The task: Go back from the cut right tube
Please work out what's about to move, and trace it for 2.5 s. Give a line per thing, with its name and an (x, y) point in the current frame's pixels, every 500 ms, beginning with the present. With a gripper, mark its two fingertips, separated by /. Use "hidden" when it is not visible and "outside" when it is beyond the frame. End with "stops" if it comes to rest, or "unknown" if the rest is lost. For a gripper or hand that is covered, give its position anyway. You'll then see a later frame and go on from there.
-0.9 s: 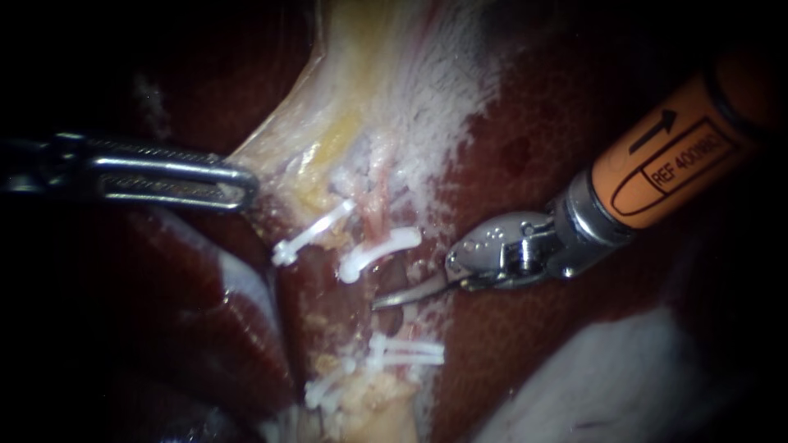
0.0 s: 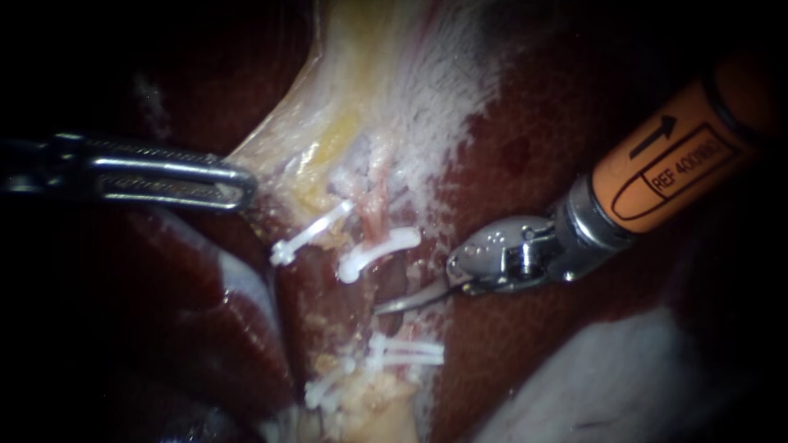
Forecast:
pale yellow gallbladder: (343, 133) (343, 133) (343, 133) (343, 133) (351, 128) (358, 123)
left gripper: (256, 186)/(252, 201) (255, 186)/(251, 201) (252, 185)/(249, 199) (255, 186)/(251, 201) (287, 192)/(283, 206) (320, 198)/(315, 212)
right gripper: (374, 309)/(376, 313) (374, 298)/(383, 335) (422, 279)/(435, 325) (499, 213)/(518, 278) stops

